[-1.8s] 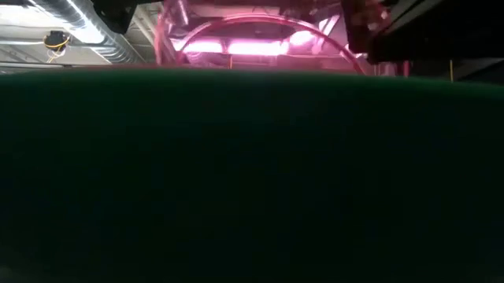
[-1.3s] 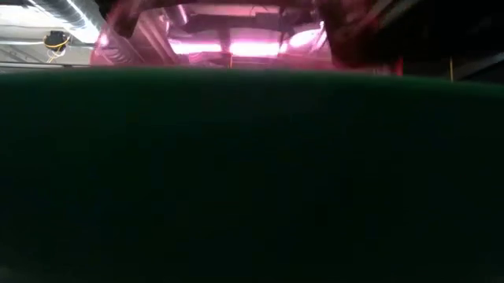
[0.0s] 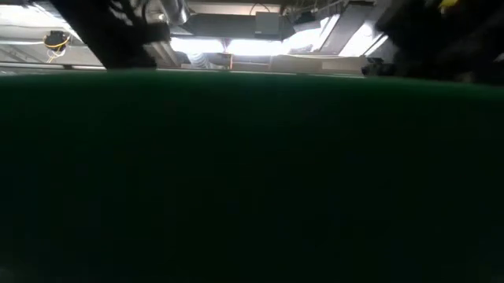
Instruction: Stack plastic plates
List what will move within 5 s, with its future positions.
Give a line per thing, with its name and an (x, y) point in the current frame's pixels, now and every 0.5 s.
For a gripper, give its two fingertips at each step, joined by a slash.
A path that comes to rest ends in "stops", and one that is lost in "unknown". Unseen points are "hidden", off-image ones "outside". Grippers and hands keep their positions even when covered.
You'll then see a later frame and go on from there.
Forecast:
robot's left gripper: (162, 106)/(164, 108) (153, 137)/(153, 139) (147, 160)/(147, 163) (146, 168)/(146, 171) (146, 175)/(145, 179) (146, 176)/(146, 177) (160, 171)/(160, 171) (189, 138)/(189, 138) (196, 77)/(196, 77) (222, 22)/(222, 22) (179, 35)/(179, 35)
robot's right gripper: (349, 117)/(341, 114) (336, 134)/(332, 132) (336, 134)/(332, 132) (335, 134)/(332, 132) (335, 134)/(332, 132) (333, 133)/(331, 130) (332, 131)/(331, 128) (333, 132)/(331, 130) (354, 125)/(347, 123) (383, 114)/(371, 115) (475, 61)/(444, 75)

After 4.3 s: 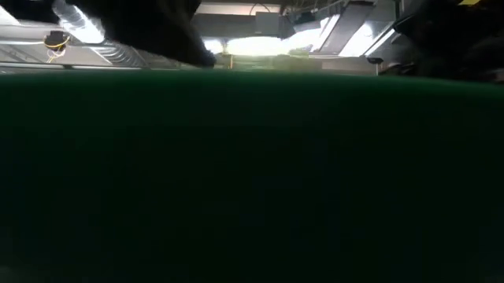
translucent green plate: (246, 71) (248, 61) (250, 53) hidden hidden hidden hidden hidden hidden hidden hidden
robot's left gripper: (211, 64)/(211, 64) outside (164, 38)/(164, 38) outside outside outside (88, 238)/(53, 252) (54, 89)/(10, 79) (140, 86)/(130, 81) (176, 112)/(172, 110) (186, 124)/(182, 123)
robot's right gripper: (369, 120)/(359, 118) (433, 90)/(413, 97) (488, 81)/(453, 94) outside outside outside (480, 242)/(430, 232) (435, 130)/(410, 132) (315, 121)/(316, 119) (287, 148)/(292, 151) (277, 165)/(283, 166)

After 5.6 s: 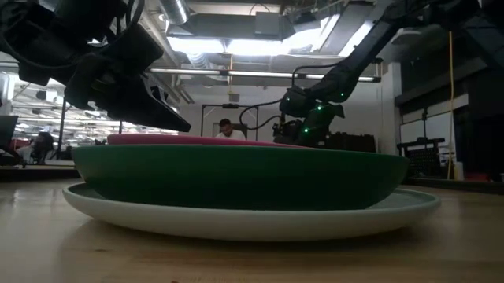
translucent green plate: hidden hidden (266, 139) (267, 121) hidden hidden hidden hidden hidden hidden hidden
robot's left gripper: (189, 127)/(186, 127) (189, 129)/(186, 129) (189, 131)/(186, 131) (186, 130)/(183, 131) (182, 103)/(180, 102) (182, 103)/(180, 103) (182, 102)/(180, 101) (180, 67)/(176, 65) (161, 78)/(158, 75) (158, 78)/(156, 75) (153, 65)/(153, 64)
robot's right gripper: (278, 174)/(281, 175) (278, 171)/(278, 171) (275, 132)/(275, 132) (265, 98)/(265, 98) (236, 105)/(236, 105) (237, 113)/(234, 118) (265, 88)/(257, 95) (291, 79)/(287, 85) (321, 71)/(318, 77) (343, 77)/(340, 82) (362, 66)/(362, 67)

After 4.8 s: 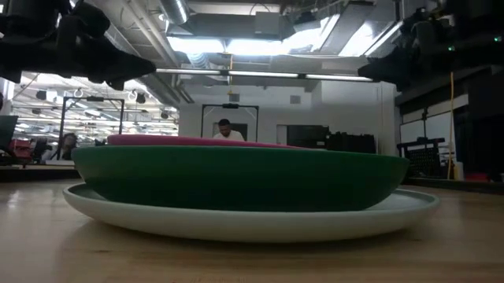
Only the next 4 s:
robot's left gripper: (155, 67)/(154, 66) (150, 68)/(150, 67) (144, 71)/(144, 71) (137, 61)/(137, 61) (134, 62)/(133, 61) (137, 77)/(137, 77) (134, 64)/(134, 64) (133, 70)/(133, 70) (133, 70)/(133, 70)
robot's right gripper: (356, 67)/(356, 68) (372, 69)/(372, 70) (383, 71)/(383, 71) (384, 84)/(384, 84) (384, 87)/(384, 87) stops

